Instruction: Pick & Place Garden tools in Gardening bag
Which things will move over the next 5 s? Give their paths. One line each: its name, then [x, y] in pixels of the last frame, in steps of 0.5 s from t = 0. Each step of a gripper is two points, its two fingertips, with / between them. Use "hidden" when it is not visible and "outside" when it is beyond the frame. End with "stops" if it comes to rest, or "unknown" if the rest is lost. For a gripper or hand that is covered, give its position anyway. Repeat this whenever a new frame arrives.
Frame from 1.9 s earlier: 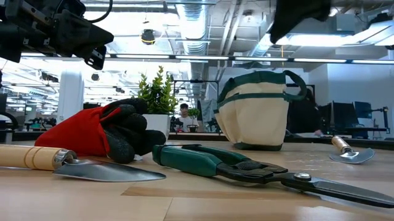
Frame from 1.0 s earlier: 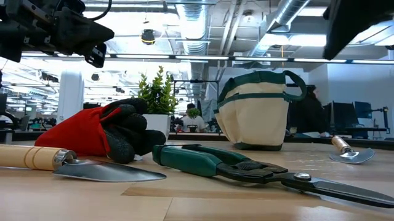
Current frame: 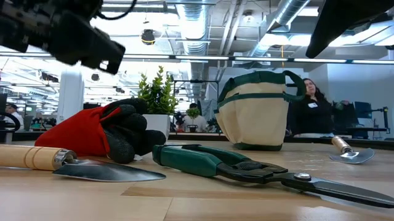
red and black gardening gloves: [102, 131] [102, 131] [102, 131] [95, 133] [96, 125] [122, 79] [160, 27] [171, 21] [171, 15] [175, 22] [180, 28]
robot's left gripper: [121, 59]/[120, 58] [125, 91]/[107, 81] [153, 103]/[135, 90] [139, 130]/[124, 122] [133, 129]/[132, 128] [158, 39]/[158, 39] outside outside outside [189, 5]/[189, 5] [190, 5]/[189, 5]
robot's right gripper: [307, 56]/[307, 56] [307, 56]/[307, 56] [307, 56]/[307, 56] [307, 54]/[307, 54] [306, 53]/[306, 53] [302, 50]/[302, 50] [278, 29]/[278, 29] [255, 65]/[255, 65] [223, 38]/[223, 38] [217, 29]/[217, 29] [219, 29]/[219, 30]

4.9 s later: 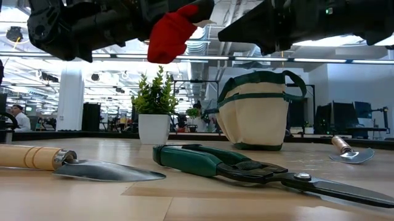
red and black gardening gloves: [179, 26] [184, 35] [190, 41] [192, 41] [192, 40] [191, 38] [207, 31] [225, 37] [238, 66] [246, 83] hidden
robot's left gripper: [189, 4]/[189, 4] [193, 18]/[193, 18] [210, 19]/[210, 19] [210, 17]/[210, 17] [210, 17]/[210, 17] [211, 19]/[210, 14] outside [146, 10]/[143, 4] [142, 7]/[138, 1] stops
robot's right gripper: [218, 36]/[218, 36] [216, 18]/[218, 22] [211, 26]/[214, 30] [213, 27]/[215, 30] [215, 30]/[215, 30] [215, 30]/[215, 30] [218, 27]/[218, 27] [245, 5]/[245, 5] [250, 54]/[250, 54] [256, 74]/[256, 74] [253, 71]/[256, 70]

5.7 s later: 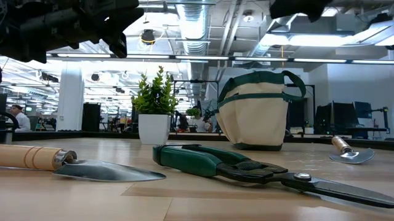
robot's right gripper: [271, 10]/[271, 15] [302, 23]/[302, 24] [338, 19]/[338, 19] [380, 70]/[379, 70] outside outside [388, 147]/[367, 135] [383, 158]/[360, 142] [366, 162]/[347, 148] [343, 159]/[336, 153] [324, 153]/[324, 153]

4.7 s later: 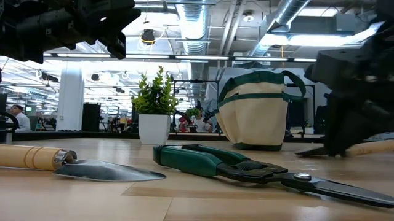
wooden-handled trowel: [350, 150] [351, 146] [332, 103] [307, 65] [276, 46] [244, 39] [232, 56] [233, 64] [235, 77] [240, 90] [245, 98]
robot's right gripper: [329, 155]/[328, 154] [325, 146]/[325, 146] [314, 89]/[314, 89] [288, 41]/[288, 41] [266, 12]/[266, 12] [232, 14]/[232, 14] [223, 35]/[223, 35] [222, 39]/[222, 39] [217, 75]/[217, 75] [232, 70]/[232, 70] [238, 79]/[238, 79]

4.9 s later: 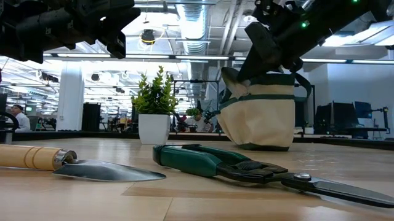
wooden-handled trowel: [245, 98] [243, 97] [243, 97] [243, 97] [243, 97] [263, 98] [283, 98] [288, 100] stops
beige and green gardening bag: [260, 112] [259, 112] [259, 112] [259, 112] [259, 112] [267, 113] [274, 114] stops
robot's left gripper: [139, 9]/[134, 2] [139, 9]/[134, 2] [139, 9]/[134, 3] [140, 10]/[135, 3] [141, 10]/[136, 4] [141, 11]/[136, 4] [139, 9]/[135, 3] [142, 6]/outside [187, 27]/[186, 26] [202, 57]/[202, 57] [229, 60]/[229, 60]
robot's right gripper: [238, 79]/[238, 79] [230, 66]/[233, 66] [235, 27]/[237, 30] [276, 56]/[276, 56] [278, 91]/[278, 91] [276, 104]/[276, 104] [303, 108]/[303, 108] [321, 100]/[321, 100] [323, 55]/[323, 55] [313, 25]/[313, 25] outside

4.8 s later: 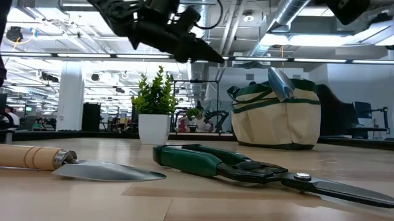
wooden-handled trowel: [288, 100] [288, 100] [288, 100] [288, 100] [288, 100] [288, 100] [290, 101] [278, 103] [256, 103] [251, 103] [251, 103]
beige and green gardening bag: [276, 114] [276, 114] [276, 114] [276, 114] [276, 114] [276, 114] [273, 115] [259, 115] [242, 116] stops
robot's left gripper: [224, 59]/[224, 59] [227, 66]/[227, 66] [230, 58]/[230, 58] [241, 80]/[241, 80] [243, 72]/[243, 72] [242, 72]/[242, 72] [215, 50]/[214, 50] [195, 50]/[195, 50] stops
robot's right gripper: [314, 0]/[314, 0] outside outside outside [317, 72]/[317, 72] [326, 112]/[326, 112] [314, 119]/[314, 119] [299, 119]/[299, 119] [275, 112]/[275, 112] [275, 113]/[275, 113] [273, 80]/[273, 80]

